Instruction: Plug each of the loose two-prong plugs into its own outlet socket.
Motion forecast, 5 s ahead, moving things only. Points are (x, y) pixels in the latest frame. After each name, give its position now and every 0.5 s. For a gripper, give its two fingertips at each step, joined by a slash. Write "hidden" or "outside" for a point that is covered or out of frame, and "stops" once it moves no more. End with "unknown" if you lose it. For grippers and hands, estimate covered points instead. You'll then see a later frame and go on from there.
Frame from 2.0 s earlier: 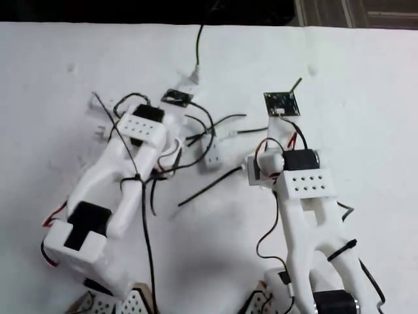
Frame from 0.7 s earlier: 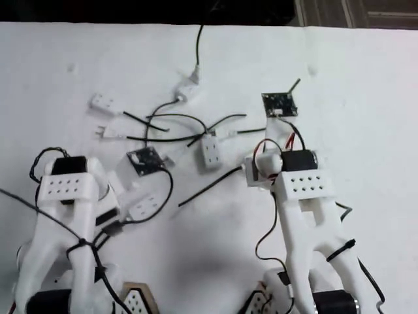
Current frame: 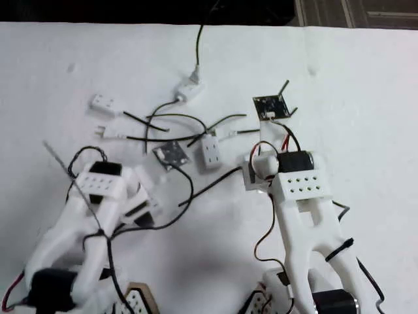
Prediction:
white plug with black cord: (263, 157) (263, 157) (227, 165) (197, 175) (172, 188) (163, 194) (164, 194) (164, 194) (166, 193) (158, 191) (150, 192)
left gripper: (134, 198)/(152, 224) (135, 191)/(159, 212) (130, 185)/(158, 198) (125, 182)/(158, 191) (121, 184)/(159, 193) (127, 185)/(165, 197) (130, 183)/(170, 199) (129, 180)/(170, 198) (94, 178)/(139, 183) (50, 187)/(97, 176) (37, 193)/(84, 179)
right gripper: (255, 164)/(269, 162) (255, 164)/(269, 162) (223, 176)/(235, 170) (194, 189)/(204, 179) (171, 203)/(180, 191) (163, 208)/(171, 195) (162, 207)/(171, 194) (162, 208)/(171, 195) (162, 207)/(172, 194) (150, 199)/(165, 189) (142, 194)/(156, 190)

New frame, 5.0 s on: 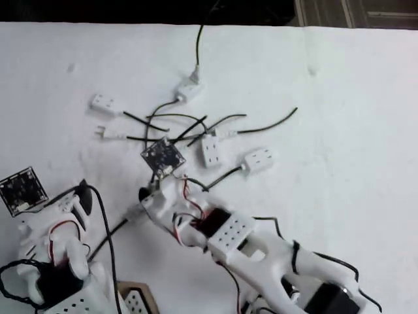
white socket with black cord: (143, 207) (143, 207) (143, 208) (145, 215) (148, 221) stops
white plug with black cord: (150, 192) (152, 192) (151, 193) (150, 200) (151, 207) (158, 209) stops
left gripper: (37, 193)/(84, 179) (37, 193)/(84, 179) (37, 193)/(84, 179) (37, 193)/(84, 179) (37, 193)/(84, 179) (37, 193)/(84, 180) (38, 193)/(85, 180) (40, 192)/(87, 180) (42, 191)/(89, 179) (83, 193)/(121, 197) (124, 194)/(152, 214)
right gripper: (142, 194)/(156, 190) (144, 194)/(158, 189) (144, 195)/(158, 191) (143, 203)/(157, 198) (145, 212)/(158, 205) (151, 216)/(162, 206) (151, 212)/(162, 202) (155, 215)/(165, 200) (159, 217)/(167, 198) (185, 203)/(195, 189) (210, 189)/(224, 180)

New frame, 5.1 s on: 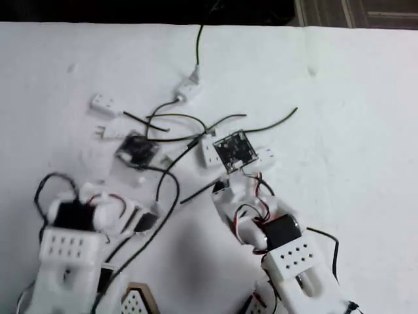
white socket with black cord: (149, 220) (148, 217) (145, 202) (147, 173) (157, 137) (166, 101) (169, 86) (167, 85) stops
white plug with black cord: (156, 209) (155, 206) (155, 188) (159, 155) (168, 120) (176, 85) (181, 73) (182, 76) (184, 80) stops
left gripper: (133, 194)/(158, 218) (139, 206)/(157, 233) (139, 195)/(152, 211) (141, 166)/(155, 180) (151, 130)/(165, 143) (160, 93)/(175, 105) (153, 85)/(168, 101) (136, 95)/(150, 118) (119, 105)/(133, 135) (115, 101)/(127, 130) (105, 123)/(121, 146)
right gripper: (215, 186)/(229, 178) (215, 187)/(229, 178) (218, 185)/(233, 176) (223, 180)/(238, 172) (222, 180)/(237, 172) (222, 180)/(237, 172) (221, 180)/(236, 172) (221, 180)/(236, 172) (221, 180)/(236, 172) (221, 179)/(240, 171) (222, 183)/(241, 171)

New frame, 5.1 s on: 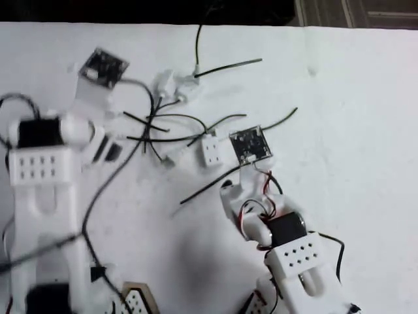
white plug with black cord: (175, 156) (175, 156) (175, 156) (175, 156) (174, 156) (173, 157) (173, 157) (169, 155) (164, 152) stops
left gripper: (103, 128)/(120, 150) (106, 156)/(126, 168) (110, 174)/(130, 179) (113, 179)/(133, 183) (113, 179)/(134, 183) (109, 179)/(129, 182) stops
right gripper: (223, 184)/(242, 171) (206, 176)/(225, 162) (187, 168)/(206, 153) (166, 159)/(184, 143) (159, 158)/(182, 144) (161, 154)/(183, 146) (161, 154)/(183, 154) (157, 152)/(179, 160) (154, 148)/(175, 157) stops

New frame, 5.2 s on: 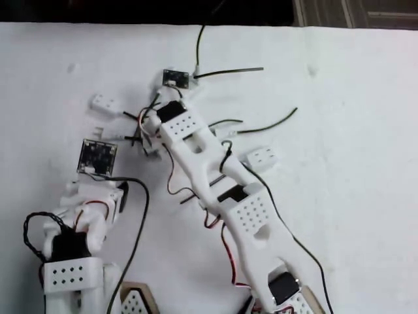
white plug with black cord: (162, 151) (163, 151) (163, 151) (167, 155) (173, 162) (179, 169) (170, 184) stops
left gripper: (106, 179)/(127, 182) (106, 179)/(127, 182) (106, 179)/(127, 182) (107, 179)/(127, 182) (107, 179)/(127, 183) (107, 179)/(127, 183) (106, 179)/(127, 183) (106, 179)/(127, 183) (106, 179)/(126, 183) (100, 178)/(120, 182) (95, 178)/(116, 181)
right gripper: (155, 146)/(173, 156) (158, 145)/(172, 156) (160, 144)/(171, 156) (164, 144)/(172, 156) (167, 145)/(173, 156) (171, 145)/(174, 156) (191, 149)/(202, 160) (228, 153)/(239, 164) (206, 170)/(220, 173) (166, 180)/(186, 178) (161, 177)/(177, 178)

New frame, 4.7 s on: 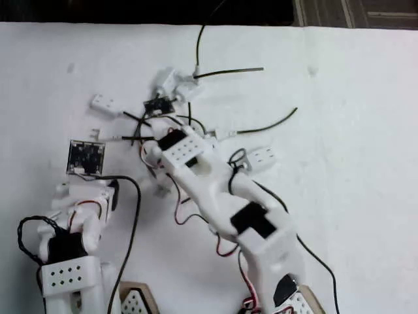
white plug with black cord: (168, 184) (167, 184) (187, 178) (242, 165) (258, 171) (257, 182) (255, 193) (262, 194) (261, 193) (260, 190) (259, 188)
right gripper: (158, 180)/(178, 179) (163, 175)/(176, 178) (181, 169)/(192, 169) (235, 158)/(247, 158) (251, 163)/(263, 163) (249, 173)/(261, 172) (247, 183)/(259, 182) (255, 185)/(266, 184) (255, 183)/(267, 183) (254, 182)/(265, 181) (252, 182)/(264, 180)

